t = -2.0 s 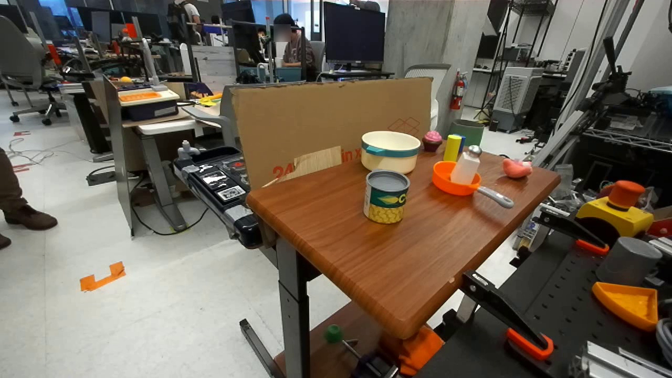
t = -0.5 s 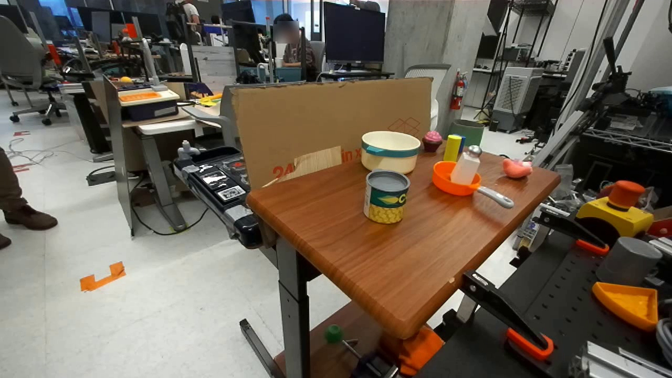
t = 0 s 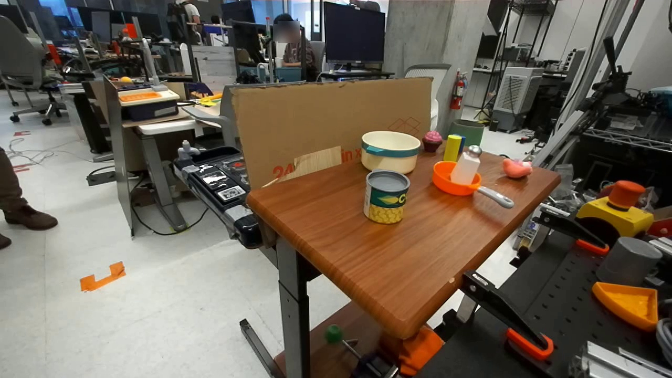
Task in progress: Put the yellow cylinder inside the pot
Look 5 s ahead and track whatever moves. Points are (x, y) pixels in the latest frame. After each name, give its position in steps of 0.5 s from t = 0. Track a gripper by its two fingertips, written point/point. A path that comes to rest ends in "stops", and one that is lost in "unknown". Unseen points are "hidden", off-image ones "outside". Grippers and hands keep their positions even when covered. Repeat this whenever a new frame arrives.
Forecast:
gripper: outside (555, 4)/outside (543, 4)/outside (538, 4)/outside (530, 4)/outside (516, 23)/(477, 22) (505, 55)/(466, 58) (511, 79)/(472, 84) (498, 79)/(460, 83) (488, 90)/(451, 91) (491, 109)/(455, 111)

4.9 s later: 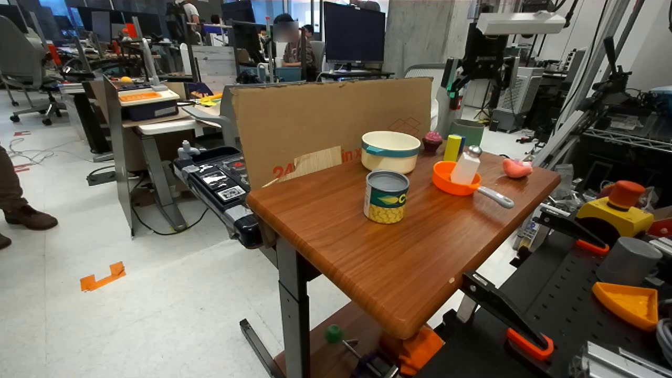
gripper: (491, 108)/(454, 110) (481, 110)/(444, 107) (477, 117)/(440, 112) (482, 125)/(444, 121) (486, 130)/(448, 127) (493, 135)/(454, 134) (495, 140)/(457, 139) (487, 127)/(449, 125) (480, 121)/(443, 117) (472, 119)/(434, 112) (478, 134)/(439, 128)

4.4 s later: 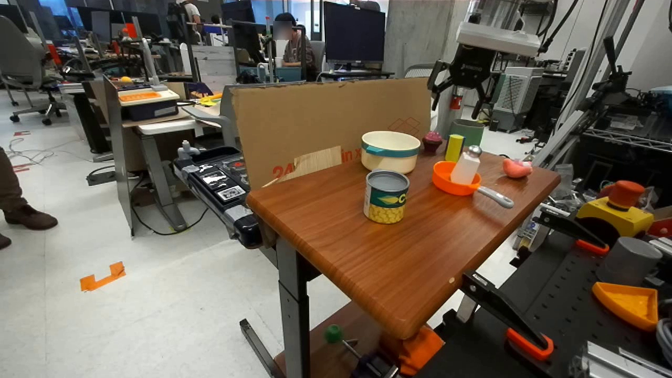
gripper: (472, 118)/(435, 111) (477, 131)/(438, 125) (486, 140)/(446, 136) (490, 137)/(450, 134) (487, 132)/(448, 129) (488, 134)/(449, 131) (492, 139)/(453, 137) (492, 138)/(453, 136) (484, 134)/(446, 131) (484, 135)/(446, 132) (481, 140)/(443, 136)

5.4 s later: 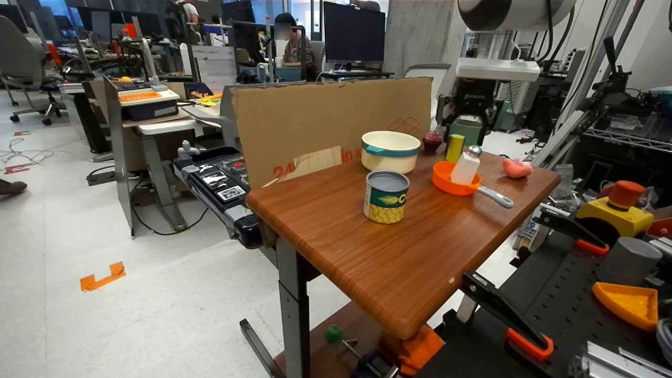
yellow cylinder: (455, 149) (461, 149) (456, 145) (451, 134) (451, 116) (455, 101) (459, 89) (461, 83) (453, 84) (434, 86) (423, 89)
gripper: (478, 145)/(446, 142) (468, 150)/(455, 149) (467, 149)/(453, 148) (458, 135)/(445, 135) (458, 115)/(444, 115) (467, 94)/(452, 94) (468, 82)/(453, 82) (472, 83)/(457, 83) (463, 82)/(447, 82) (445, 87)/(429, 88) (428, 88)/(414, 89)

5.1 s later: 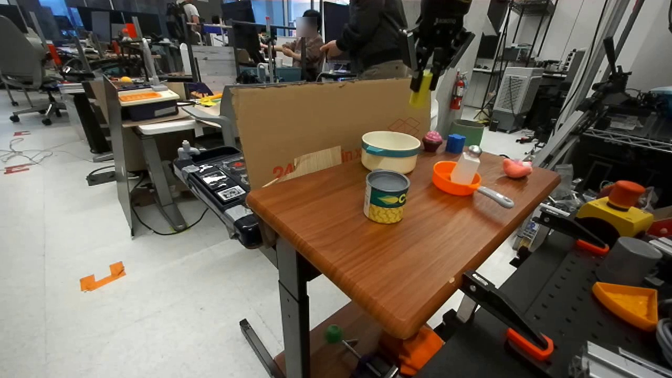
yellow cylinder: (421, 90) (422, 89) (415, 93) (407, 97) (428, 105) (436, 107) (420, 101) (413, 101) (409, 103) (411, 112) (420, 118)
gripper: (429, 88)/(415, 90) (431, 88)/(417, 90) (422, 94)/(409, 95) (415, 97)/(403, 97) (439, 108)/(428, 108) (447, 108)/(434, 108) (429, 101)/(416, 100) (421, 94)/(408, 93) (416, 105)/(404, 106) (419, 112)/(407, 113) (428, 117)/(416, 119)

